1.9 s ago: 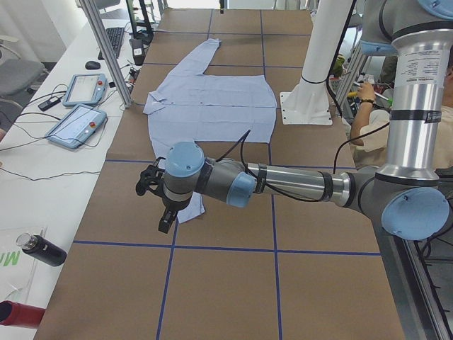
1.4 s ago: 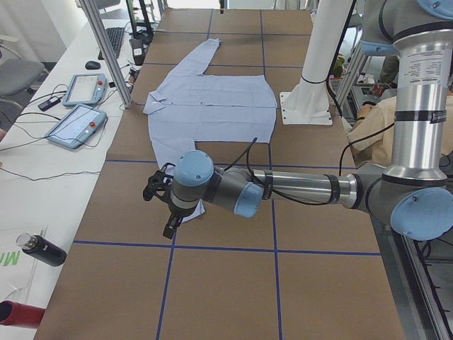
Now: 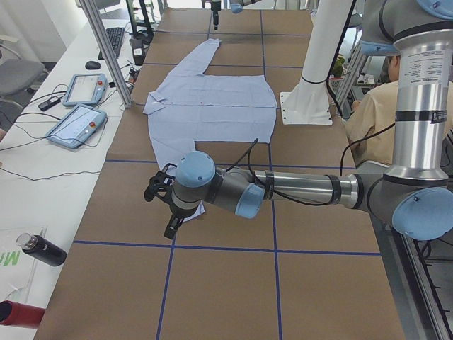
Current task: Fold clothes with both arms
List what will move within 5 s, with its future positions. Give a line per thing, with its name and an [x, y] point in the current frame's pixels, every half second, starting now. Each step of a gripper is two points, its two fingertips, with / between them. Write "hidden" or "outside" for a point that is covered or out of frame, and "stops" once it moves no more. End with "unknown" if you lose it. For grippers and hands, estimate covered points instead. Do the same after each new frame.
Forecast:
robot's right gripper: [217, 30]/[216, 25] [211, 38]/[212, 33] [210, 43]/[212, 38] stops

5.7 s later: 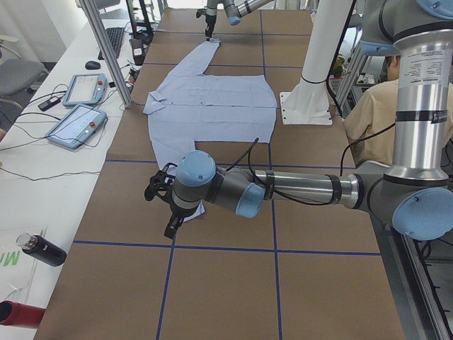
robot's left gripper: [172, 232]/[185, 209] [171, 231]/[184, 208] [171, 231]/[184, 207] [171, 230]/[184, 207] [171, 230]/[184, 207] [171, 231]/[184, 208] [171, 231]/[184, 208] [172, 232]/[185, 209] [172, 232]/[184, 209] [170, 230]/[184, 207] [168, 223]/[182, 202]
robot's right gripper: [209, 42]/[211, 40] [210, 42]/[210, 42] [206, 40]/[206, 40] [198, 33]/[198, 33] [191, 52]/[191, 52] [183, 78]/[183, 78] [184, 90]/[185, 90] [184, 98]/[184, 98] [183, 101]/[183, 100] [179, 104]/[180, 102] [174, 105]/[181, 98]

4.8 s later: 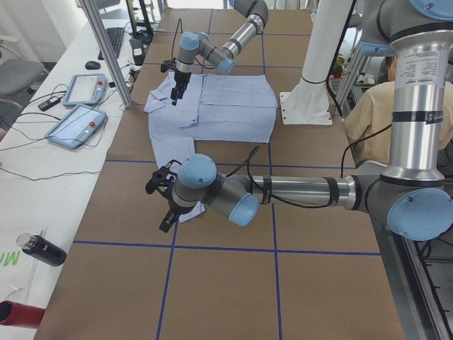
robot's left gripper: [167, 226]/[182, 205] [166, 222]/[178, 202] [169, 218]/[178, 199] [173, 216]/[180, 200] [174, 220]/[180, 205] [176, 219]/[180, 207] [179, 222]/[183, 210] [182, 224]/[186, 214] [183, 222]/[185, 215] [183, 220]/[185, 217] [184, 218]/[184, 218]
robot's right gripper: [175, 105]/[180, 100] [174, 104]/[181, 97] [176, 98]/[183, 92] [177, 91]/[184, 86] stops

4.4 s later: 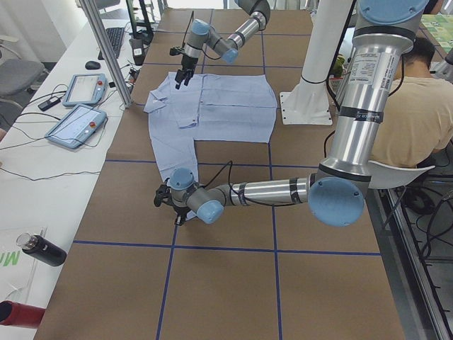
light blue shirt: [203, 118] [203, 117] [203, 117] [205, 115] [206, 113] [207, 111] [208, 109] stops
robot's left gripper: [183, 221]/[185, 217] [184, 218]/[184, 218] [185, 201]/[185, 200] [180, 148]/[180, 148] [190, 99]/[190, 99] [190, 73]/[190, 72] [191, 67]/[191, 67] [194, 65]/[194, 65] [192, 65]/[192, 65] [192, 65]/[190, 59] [197, 67]/[193, 53]
robot's right gripper: [178, 90]/[186, 86] [178, 89]/[186, 86] [179, 85]/[187, 82] [185, 64]/[191, 61] [192, 46]/[197, 43] [202, 39]/[205, 35] [206, 39]/[208, 34] [206, 39]/[209, 34] [206, 39]/[209, 34] [207, 41]/[210, 37] [210, 56]/[214, 54]

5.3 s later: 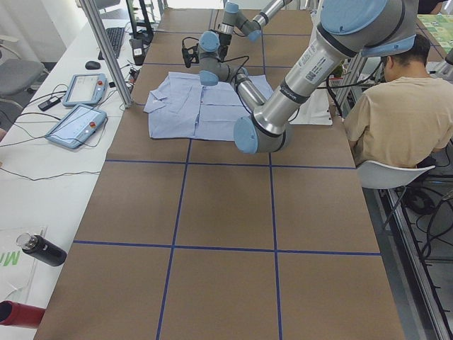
robot's left gripper: [202, 72]/[199, 57] [211, 73]/[208, 55] [212, 75]/[210, 57] stops
robot's right gripper: [217, 65]/[221, 64] [242, 74]/[248, 73] [255, 76]/[262, 74] [259, 75]/[265, 72] [260, 78]/[266, 74] stops

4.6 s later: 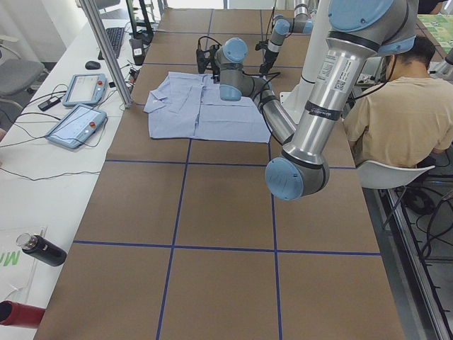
robot's left gripper: [212, 78]/[210, 59] [212, 78]/[210, 60] [212, 79]/[210, 60] [219, 88]/[215, 69] [247, 109]/[241, 93] [260, 120]/[256, 105] [268, 136]/[263, 122] [267, 142]/[263, 132] [267, 143]/[264, 134] stops
robot's right gripper: [261, 79]/[265, 76] [262, 78]/[264, 77] [263, 76]/[264, 76] [265, 75]/[265, 75] [267, 72]/[267, 71] stops

